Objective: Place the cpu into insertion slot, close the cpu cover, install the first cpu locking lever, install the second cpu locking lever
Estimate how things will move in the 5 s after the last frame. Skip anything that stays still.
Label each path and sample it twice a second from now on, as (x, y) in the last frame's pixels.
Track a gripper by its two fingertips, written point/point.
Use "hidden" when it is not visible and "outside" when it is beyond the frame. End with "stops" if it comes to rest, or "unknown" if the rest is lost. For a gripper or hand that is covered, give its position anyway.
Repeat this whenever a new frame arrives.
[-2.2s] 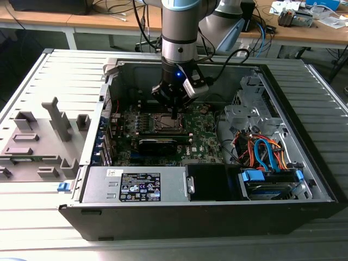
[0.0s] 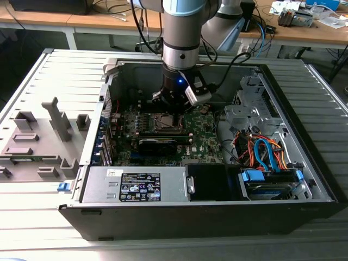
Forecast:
gripper: (176, 124)/(176, 124) (178, 126)/(177, 126) (178, 126)/(177, 126) (177, 122)/(177, 122) (177, 123)/(177, 123) (177, 125)/(177, 125) (177, 126)/(177, 126) (173, 126)/(173, 126) (169, 127)/(169, 127) (167, 129)/(167, 129) (165, 129)/(164, 129)

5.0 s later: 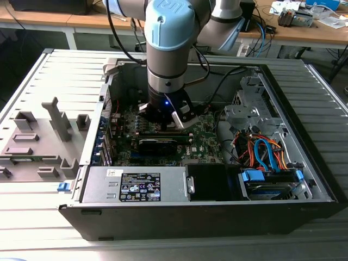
gripper: (165, 129)/(164, 129) (162, 129)/(161, 129) (160, 130)/(160, 130) (157, 130)/(157, 130) (156, 131)/(156, 131) (153, 131)/(153, 131) stops

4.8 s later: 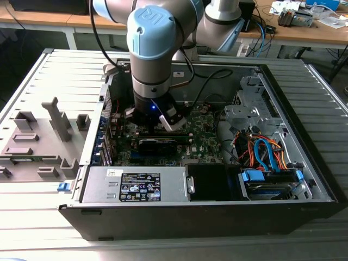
gripper: (152, 130)/(152, 130) (152, 128)/(152, 128) (152, 128)/(152, 128) (152, 127)/(152, 127) (152, 121)/(151, 121) (152, 112)/(151, 112) (152, 111)/(151, 111) (157, 111)/(157, 111) (164, 113)/(163, 113) (164, 117)/(164, 117) (164, 118)/(164, 118)

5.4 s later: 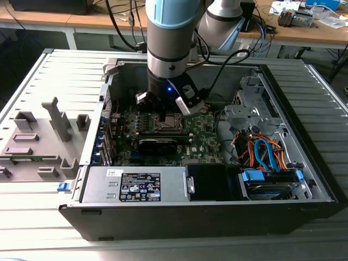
gripper: (163, 119)/(162, 119) (162, 121)/(162, 121) (162, 122)/(162, 122) (161, 124)/(161, 124) (160, 126)/(159, 126) (157, 128)/(157, 128) (156, 129)/(155, 129) stops

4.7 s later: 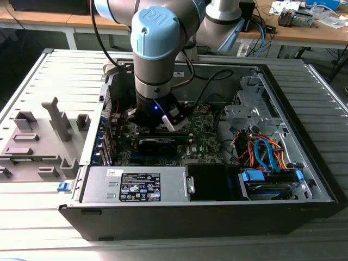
gripper: (153, 131)/(153, 131) (153, 130)/(153, 130) (153, 131)/(153, 131) (162, 128)/(162, 128) (169, 126)/(168, 126) (170, 121)/(170, 121) (170, 120)/(170, 120) (170, 116)/(170, 116) (171, 118)/(170, 118) (171, 116)/(170, 116) (171, 112)/(171, 112)

